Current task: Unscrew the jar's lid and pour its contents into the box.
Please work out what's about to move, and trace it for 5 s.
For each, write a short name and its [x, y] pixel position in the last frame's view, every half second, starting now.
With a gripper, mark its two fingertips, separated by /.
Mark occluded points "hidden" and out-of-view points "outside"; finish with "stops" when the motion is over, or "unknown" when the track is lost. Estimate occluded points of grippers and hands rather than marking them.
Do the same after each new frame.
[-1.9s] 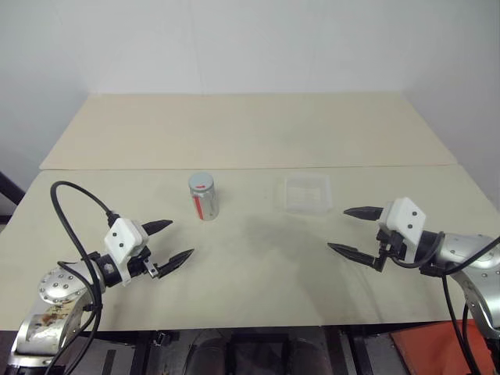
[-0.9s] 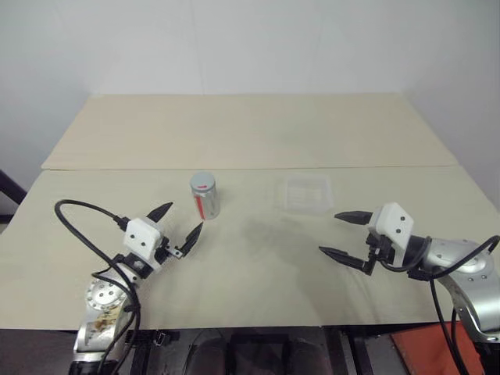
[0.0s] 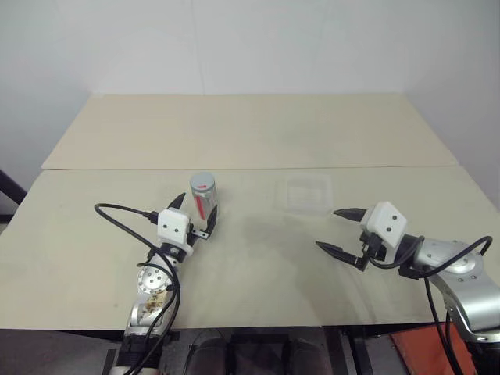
silver jar with red stripe: [205, 198] [205, 198] [208, 198] [212, 199] [225, 207] [236, 209] [238, 209] [239, 211] [250, 219] [255, 225] [250, 220]
gray lid with red mark: [202, 182] [202, 182] [206, 182] [210, 183] [224, 193] [235, 194] [237, 194] [238, 197] [250, 208] [257, 217] [251, 210]
left gripper: [186, 192]/[217, 204] [188, 187]/[219, 198] [195, 188]/[219, 192] [201, 190]/[223, 192] [215, 198]/[237, 205] [226, 199]/[248, 212] [228, 200]/[250, 214] [229, 203]/[250, 216] [241, 211]/[262, 229] [247, 218]/[269, 236] [241, 212]/[263, 227]
right gripper: [333, 212]/[315, 241] [335, 213]/[317, 241] [336, 216]/[317, 244] [326, 208]/[306, 235] [281, 179]/[256, 205] [249, 179]/[224, 203] [243, 180]/[222, 200] [240, 183]/[222, 203] [244, 193]/[241, 221] [248, 201]/[259, 231] [268, 184]/[272, 225]

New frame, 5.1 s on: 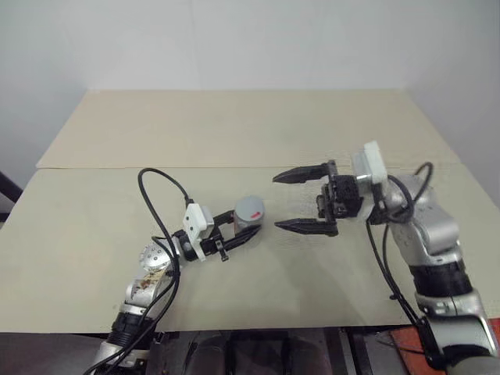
silver jar with red stripe: [248, 219] [247, 209] [248, 205] [248, 205] [252, 213] [256, 215] [259, 218] [262, 220] [260, 213] stops
gray lid with red mark: [250, 209] [248, 198] [248, 195] [249, 194] [254, 202] [257, 205] [261, 208] [263, 210] [262, 203] [263, 202] [259, 203]
left gripper: [240, 211]/[262, 225] [239, 201]/[259, 215] [239, 197]/[259, 213] [240, 197]/[260, 213] [245, 205]/[263, 221] [248, 207]/[268, 223] [252, 209]/[272, 226] [255, 210]/[276, 227] [252, 205]/[271, 222] stops
right gripper: [272, 180]/[274, 223] [273, 176]/[246, 200] [262, 180]/[231, 202] [255, 182]/[232, 198] [256, 190]/[237, 210] [263, 182]/[250, 210] [270, 174]/[263, 210] [278, 158]/[265, 196] [267, 172]/[237, 197] [263, 178]/[235, 202] [269, 184]/[241, 207]

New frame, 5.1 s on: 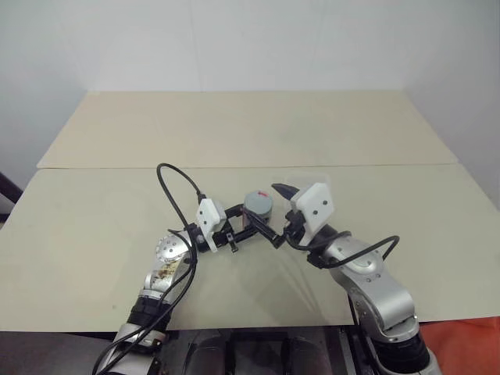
silver jar with red stripe: [257, 214] [254, 213] [252, 213] [252, 214] [252, 214] [252, 214] [252, 214] [252, 214] [252, 215] [253, 213] [254, 201]
gray lid with red mark: [258, 203] [255, 202] [252, 202] [254, 203] [254, 203] [254, 203] [254, 203] [256, 194] [299, 197] [334, 233] [340, 252]
left gripper: [249, 205]/[269, 221] [245, 204]/[266, 218] [244, 203]/[263, 216] [245, 204]/[265, 218] [245, 205]/[265, 218] [245, 205]/[265, 218] [245, 205]/[265, 218] [245, 205]/[265, 218] [244, 205]/[264, 218] [244, 203]/[265, 217] [246, 191]/[266, 205]
right gripper: [271, 185]/[242, 208] [286, 190]/[258, 213] [303, 184]/[274, 205] [271, 182]/[243, 207] [264, 182]/[236, 206] [266, 185]/[238, 207] [264, 188]/[240, 209] [262, 182]/[242, 199] [306, 186]/[284, 199] [342, 223]/[320, 235] [355, 229]/[328, 241]

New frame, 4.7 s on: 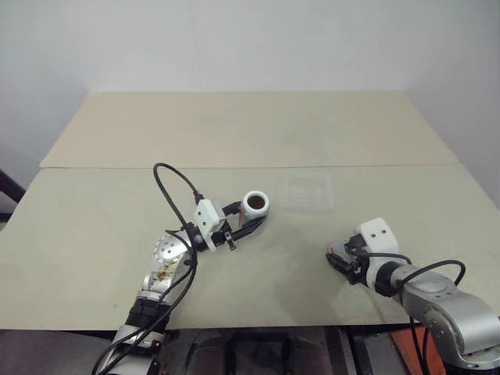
silver jar with red stripe: [254, 213] [254, 194] [283, 162] [300, 158] [290, 162] [288, 153] [300, 141] [310, 164] [276, 146] [258, 168] [253, 179]
left gripper: [245, 202]/[266, 216] [246, 184]/[266, 197] [281, 160]/[297, 156] [301, 157]/[315, 154] [287, 157]/[301, 164] [284, 149]/[299, 155] [302, 140]/[314, 138] [311, 161]/[325, 164] [268, 142]/[285, 150] [248, 164]/[267, 168] [239, 175]/[267, 185]
right gripper: [347, 242]/[326, 254] [360, 220]/[330, 233] [364, 215]/[330, 228] [368, 215]/[332, 227] [367, 214]/[331, 225] [365, 216]/[329, 227] [364, 222]/[329, 232] [365, 231]/[330, 241] [362, 230]/[326, 240] [358, 227]/[323, 239] [356, 227]/[323, 239]

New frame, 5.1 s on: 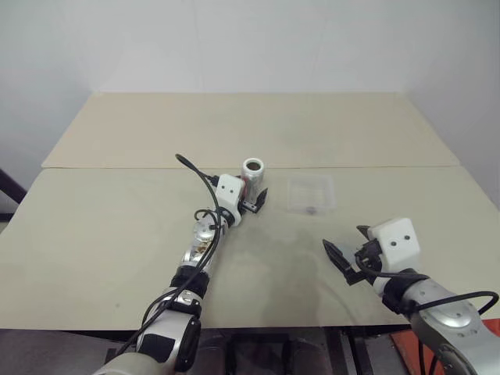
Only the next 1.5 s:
left gripper: [237, 177]/[268, 187] [222, 187]/[248, 201] [201, 208]/[223, 231] [196, 221]/[214, 252]
right gripper: [356, 227]/[323, 239] [346, 221]/[314, 236] [363, 218]/[335, 240] [386, 229]/[367, 262]

